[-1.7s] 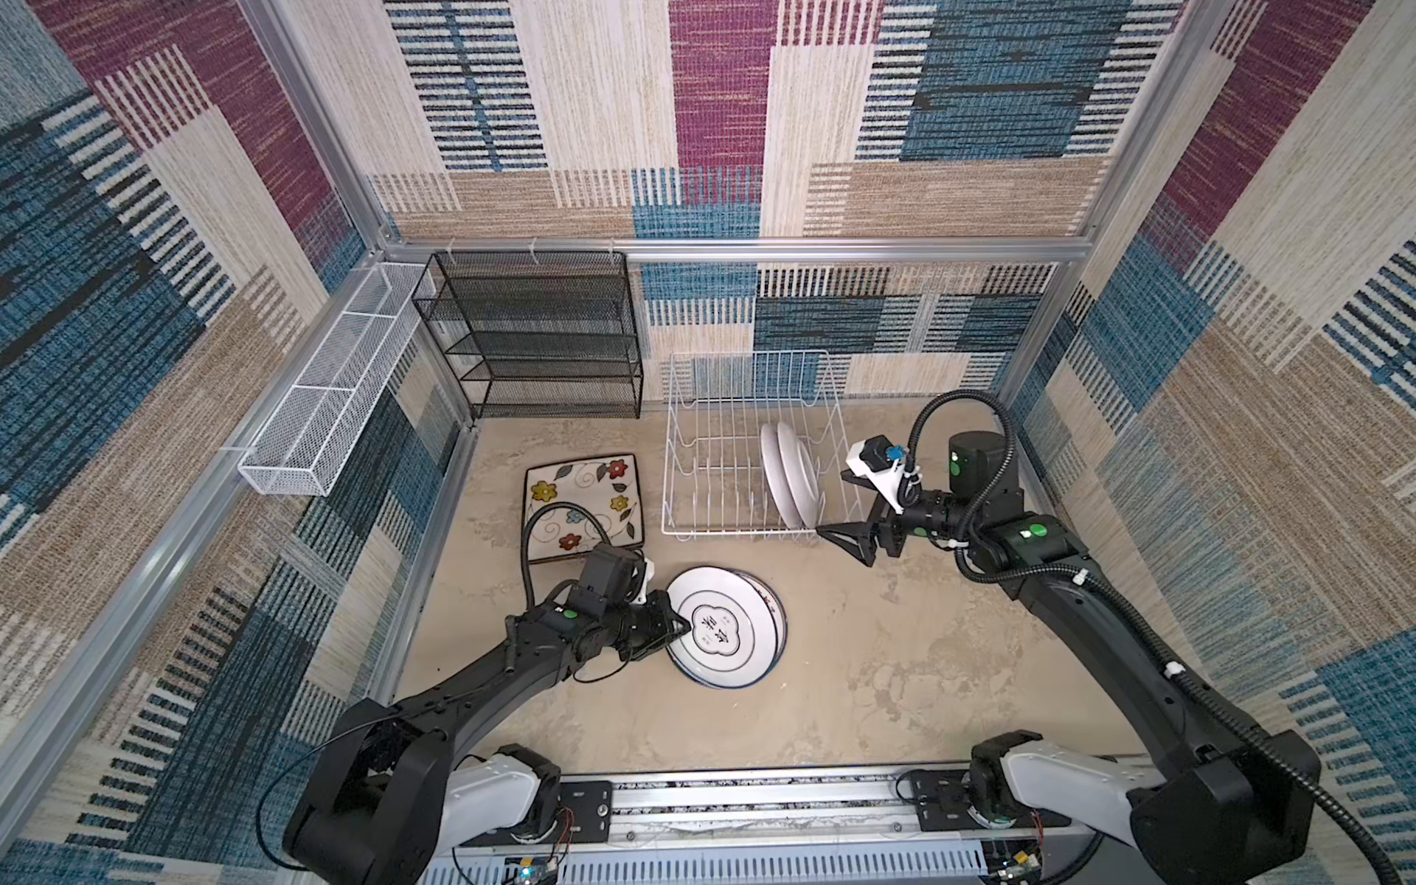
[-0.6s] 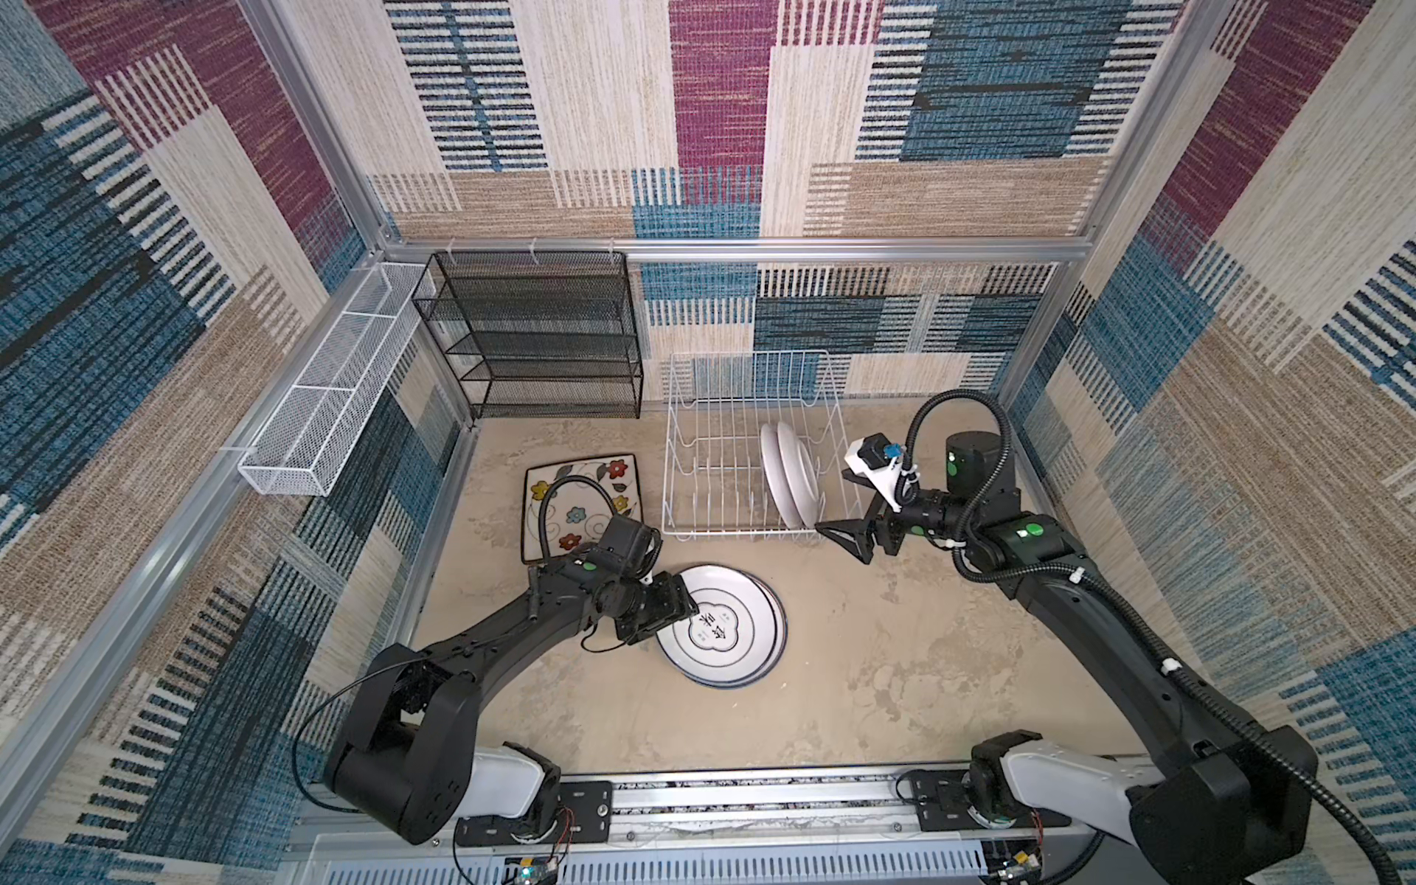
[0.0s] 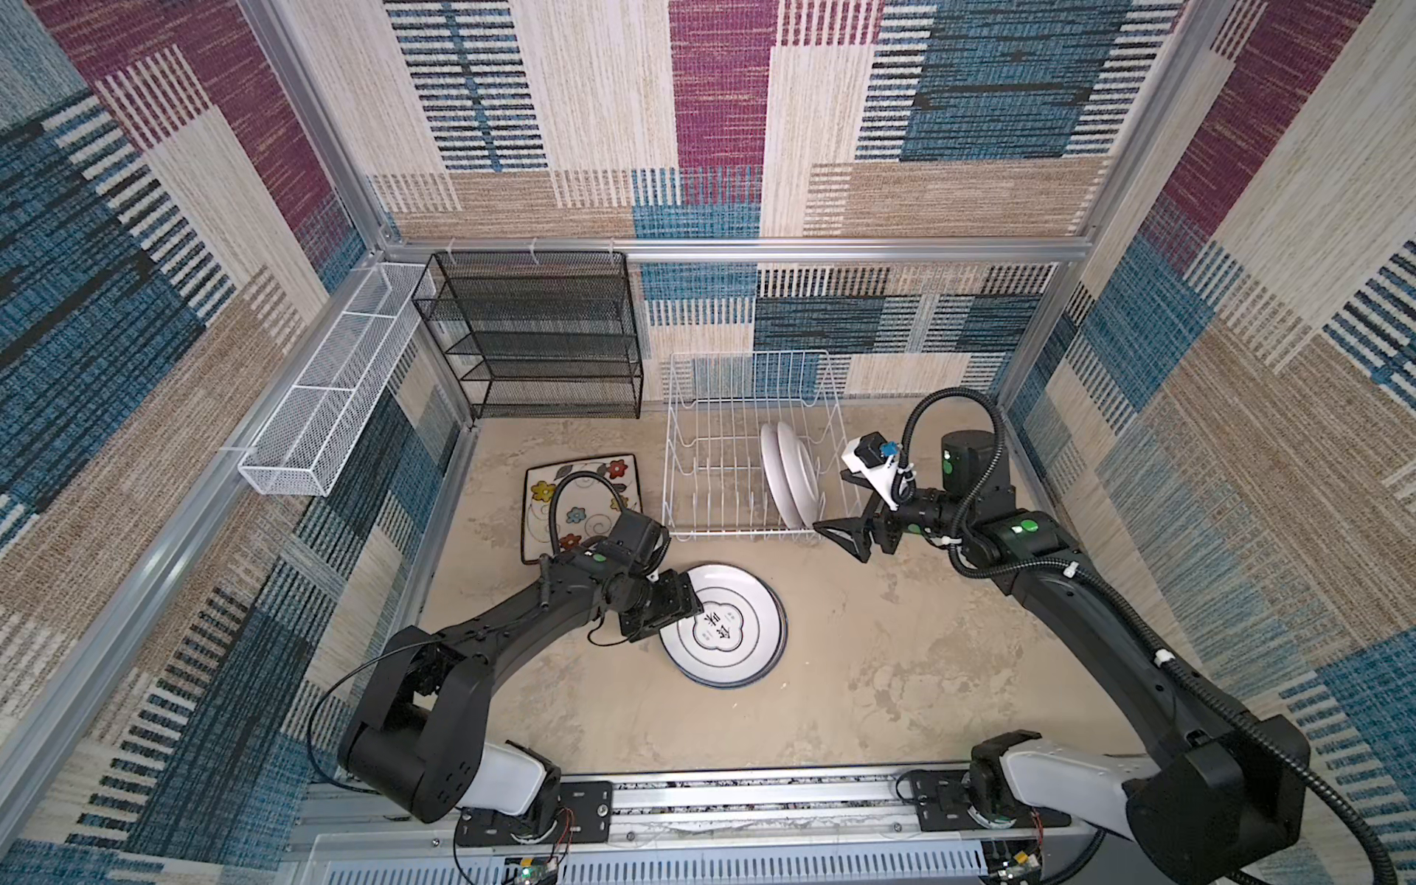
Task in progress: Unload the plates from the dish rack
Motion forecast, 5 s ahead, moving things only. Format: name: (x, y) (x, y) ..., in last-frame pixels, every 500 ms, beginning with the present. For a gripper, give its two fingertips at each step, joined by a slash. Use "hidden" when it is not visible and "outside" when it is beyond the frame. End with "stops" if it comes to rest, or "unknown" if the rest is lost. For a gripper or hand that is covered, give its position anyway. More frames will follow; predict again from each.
robot's left gripper: (665, 628)/(702, 611) (664, 634)/(704, 620) (649, 626)/(692, 615) (658, 534)/(702, 525) (714, 477)/(752, 471) (746, 468)/(773, 463) (760, 471)/(781, 466) (776, 472)/(784, 469) (786, 470)/(790, 468) (787, 468)/(790, 467) (786, 452)/(789, 451)
robot's right gripper: (815, 525)/(841, 477) (815, 524)/(842, 476) (816, 525)/(843, 476) (818, 523)/(846, 475) (818, 510)/(853, 472) (823, 501)/(863, 465) (829, 494)/(873, 460) stops

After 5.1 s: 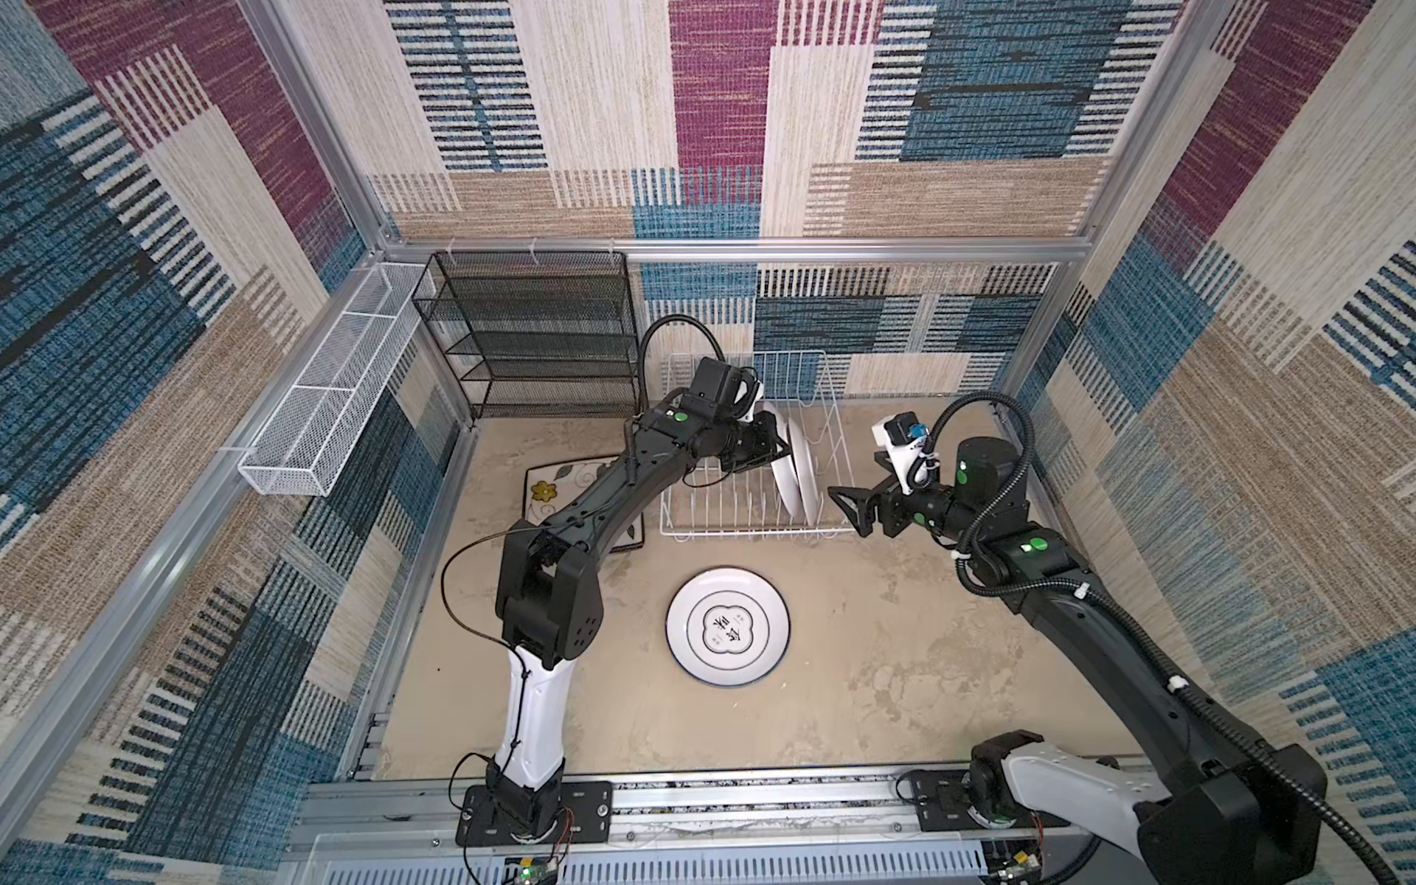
white plate with red characters: (781, 462) (771, 456) (758, 445) (738, 432) (728, 422) (722, 416) (741, 430) (760, 445) (778, 457) (787, 449) (797, 441)
robot's left gripper: (785, 451)/(789, 450) (773, 448)/(777, 447) (763, 438)/(767, 437) (744, 428)/(747, 427) (723, 423)/(727, 422) (720, 457)/(725, 460) (742, 477)/(745, 481) (758, 489)/(759, 493) (771, 493)/(771, 497) (772, 492)/(772, 498) (769, 470)/(777, 508)
robot's right gripper: (830, 490)/(874, 458) (832, 488)/(877, 456) (832, 488)/(877, 456) (833, 477)/(881, 450) (838, 443)/(889, 429) (830, 418)/(867, 417) (820, 417)/(850, 422) (814, 430)/(842, 438) (810, 443)/(826, 450) (818, 454)/(823, 457) (820, 449)/(823, 451)

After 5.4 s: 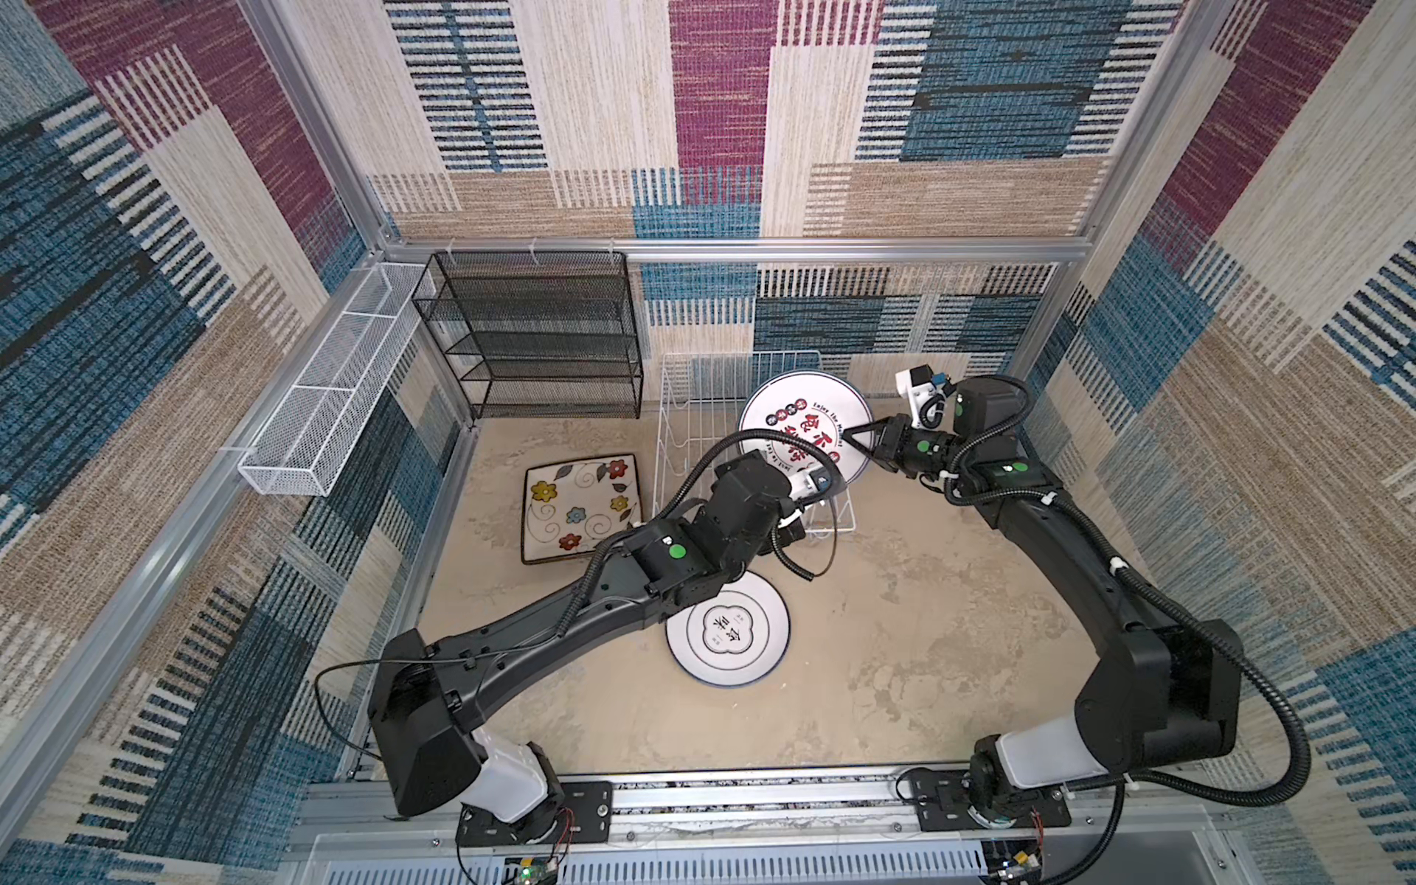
white plate with red characters: (805, 434) (809, 437) (806, 440) (803, 447) (810, 456) (791, 447) (755, 482) (729, 560) (723, 604) (723, 625) (724, 622)
robot's left gripper: (760, 453)/(788, 502) (699, 425)/(750, 448) (731, 438)/(771, 442) (765, 441)/(776, 441) (773, 443)/(776, 443) (754, 440)/(758, 440) (717, 469)/(720, 468) (690, 557)/(694, 556) (679, 615)/(683, 613) (691, 621)/(695, 620) (688, 622)/(702, 614)
robot's right gripper: (844, 434)/(846, 436) (850, 437)/(852, 439) (845, 436)/(847, 437) (840, 442)/(841, 443) (838, 441)/(843, 443) (845, 427)/(875, 431) (852, 453)/(888, 428) (833, 502)/(863, 454) (821, 530)/(846, 475) (811, 546)/(833, 493) (808, 548)/(831, 497)

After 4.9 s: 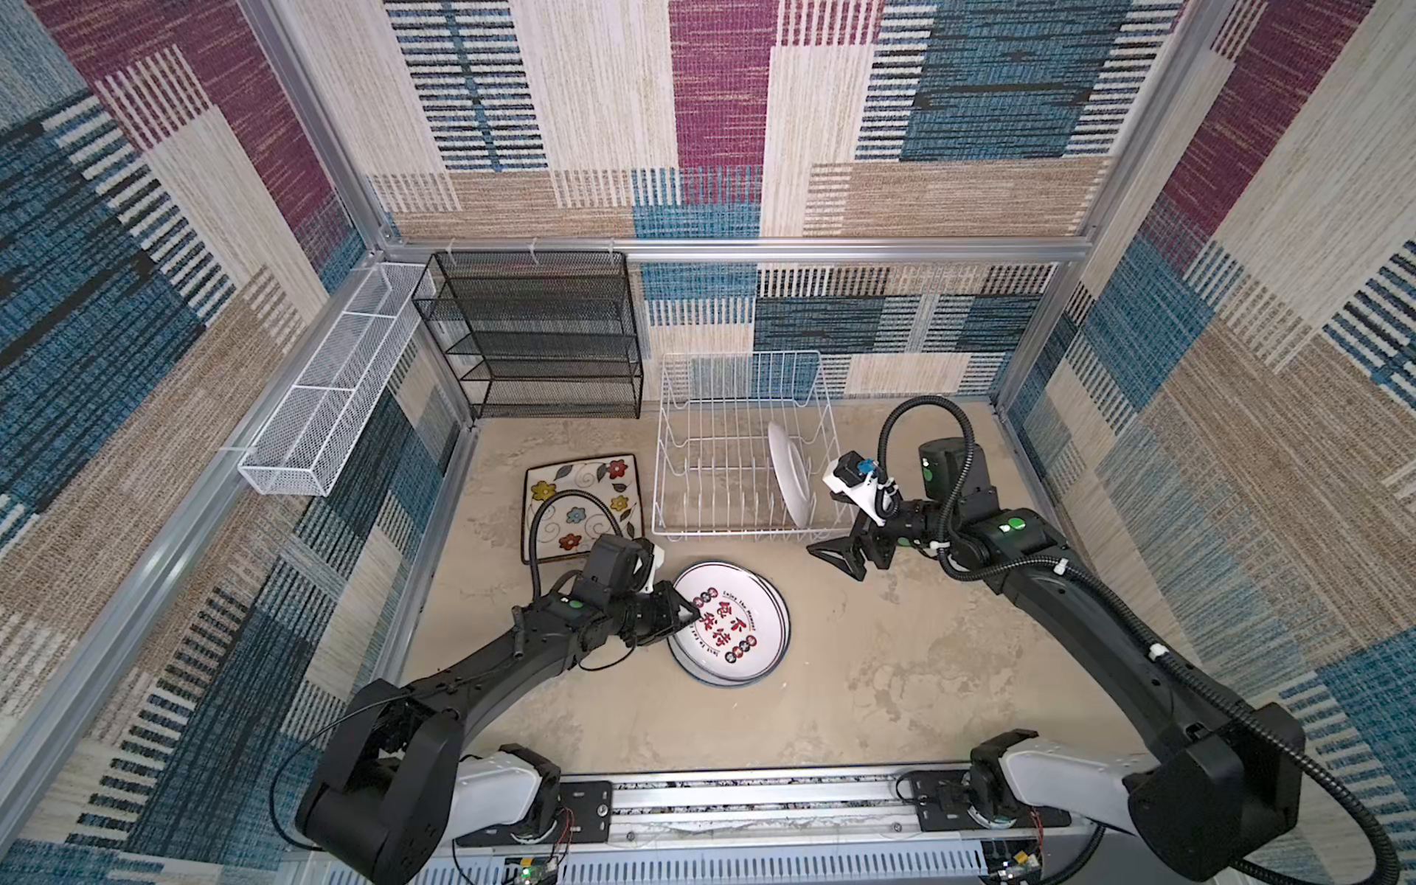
robot's left gripper: (691, 619)/(700, 615) (676, 622)/(707, 607) (667, 620)/(703, 606) (668, 624)/(706, 610) (663, 623)/(703, 611) (659, 603)/(702, 593) (655, 516)/(700, 513) (691, 444)/(734, 445) (763, 450)/(802, 454) (777, 476)/(804, 476) (792, 481)/(798, 480)
robot's right gripper: (809, 548)/(831, 497) (808, 547)/(832, 497) (809, 546)/(834, 496) (809, 547)/(834, 497) (808, 548)/(834, 499) (808, 544)/(835, 496) (818, 517)/(858, 475) (839, 474)/(894, 454) (847, 460)/(905, 449) stops

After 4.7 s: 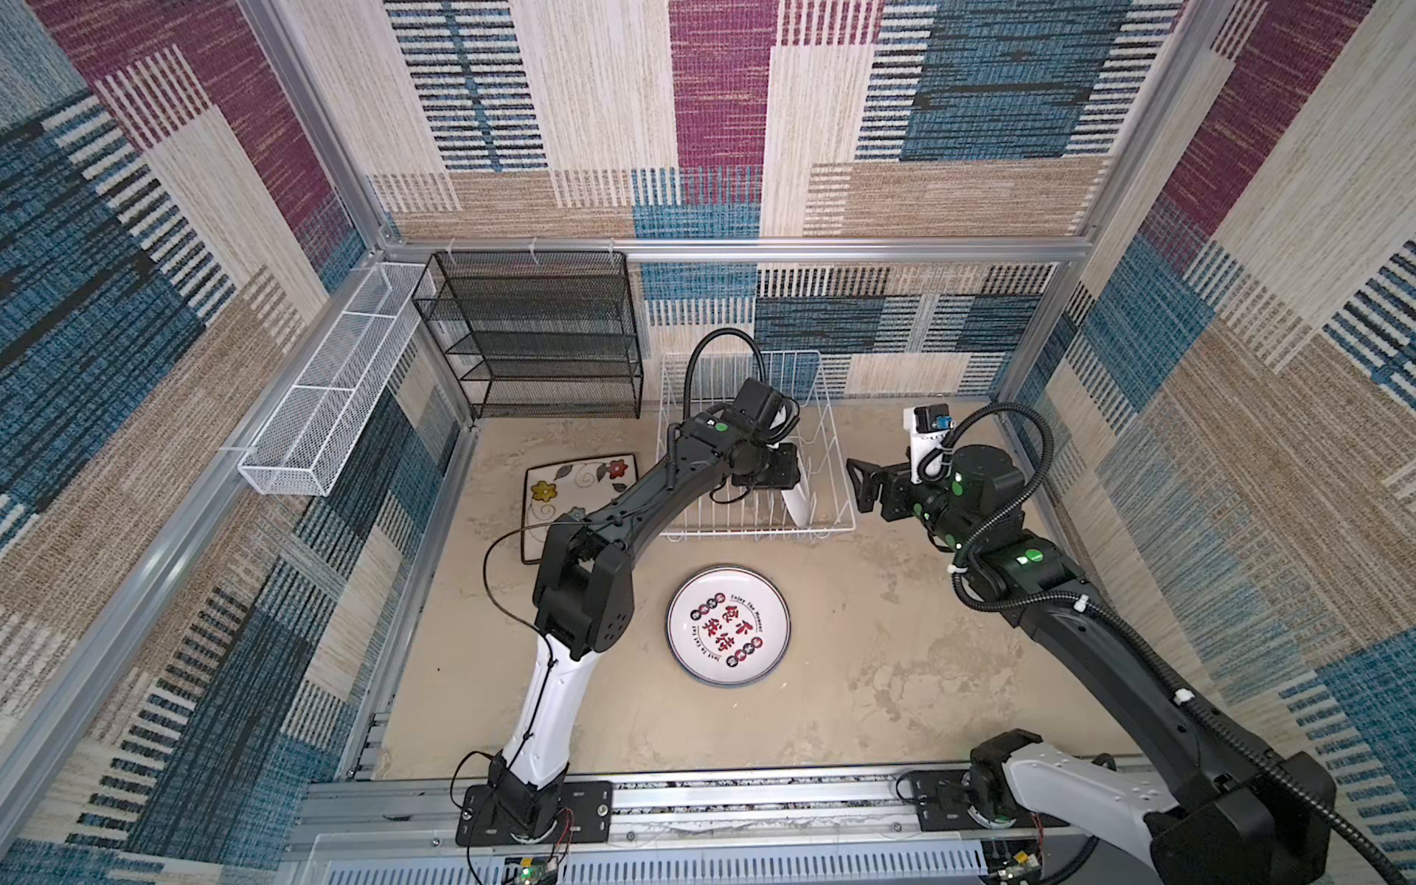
white plate with orange sunburst: (790, 473) (793, 472) (787, 458) (775, 437) (764, 416) (753, 424) (752, 446) (770, 454) (778, 454) (782, 444) (789, 435)
robot's left gripper: (782, 479)/(801, 479) (800, 479)/(803, 479) (799, 473)/(802, 472) (797, 452)/(800, 452) (779, 433)/(783, 434) (740, 474)/(743, 476) (738, 490)/(739, 494) (753, 497)/(753, 501) (755, 497)/(755, 500) (753, 478)/(755, 504) (740, 463)/(764, 508)
robot's right gripper: (849, 462)/(907, 452) (851, 465)/(909, 453) (851, 460)/(909, 449) (851, 452)/(910, 441) (856, 439)/(915, 430) (850, 400)/(892, 399) (824, 410)/(853, 416) (812, 431)/(832, 441) (809, 452)/(816, 456) (812, 451)/(815, 453) (836, 428)/(838, 430)

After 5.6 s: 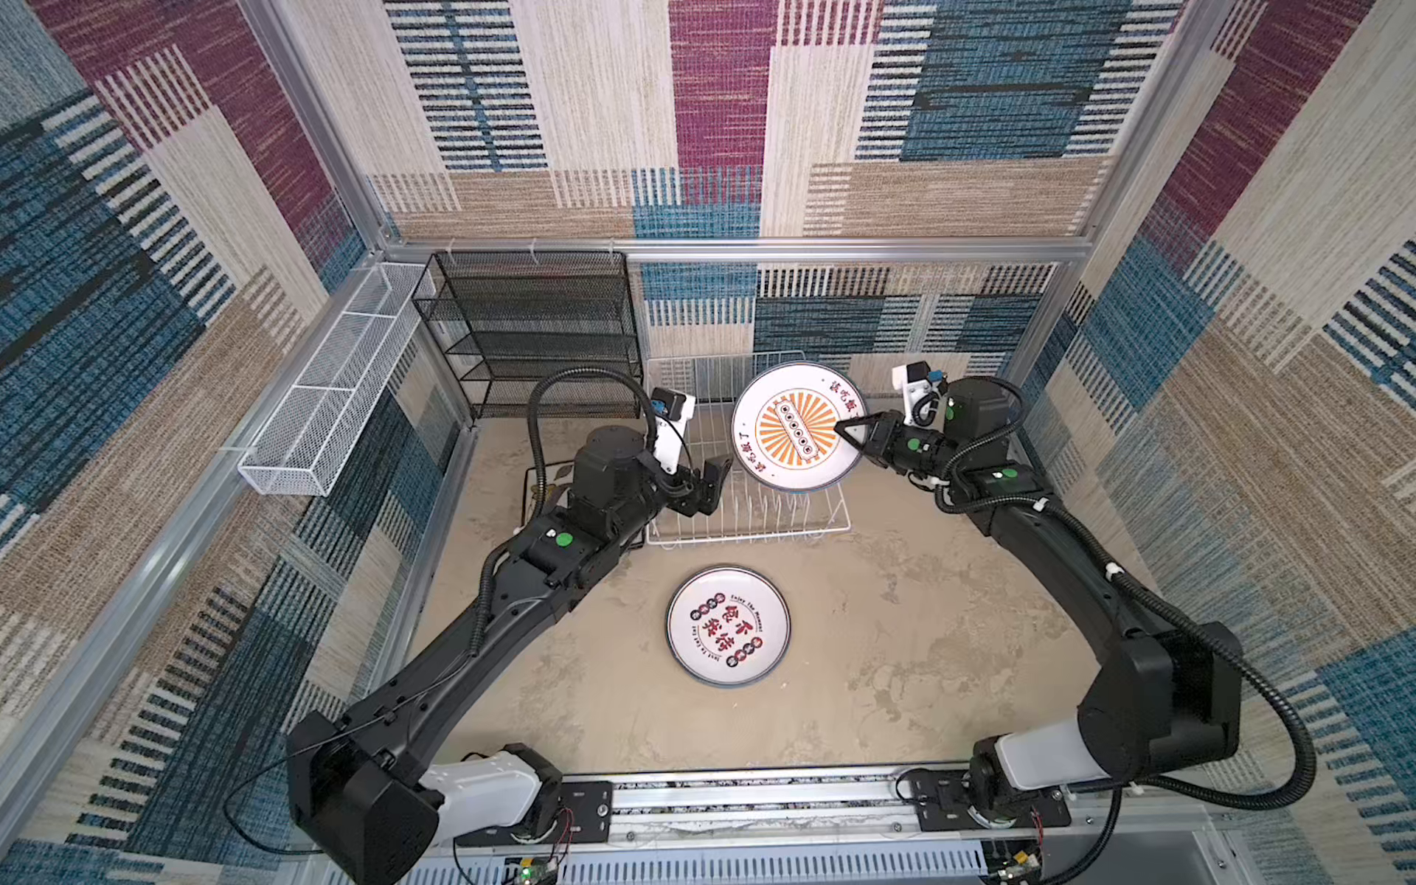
white plate with orange sunburst: (799, 427) (790, 438) (786, 445) (787, 447) (781, 447) (754, 486) (738, 539) (726, 594) (718, 626) stops
robot's left gripper: (677, 437)/(730, 456) (710, 442)/(749, 437) (745, 453)/(760, 448) (752, 451)/(755, 449) (744, 448)/(747, 447) (711, 481)/(715, 480) (685, 560)/(689, 558) (675, 619)/(678, 617) (684, 626)/(688, 624) (682, 625)/(692, 618) (665, 624)/(694, 612)
robot's right gripper: (837, 426)/(839, 428) (828, 434)/(831, 436) (822, 441)/(824, 443) (822, 442)/(824, 444) (825, 426)/(846, 433) (840, 445)/(877, 430) (838, 496)/(873, 452) (827, 530)/(855, 475) stops

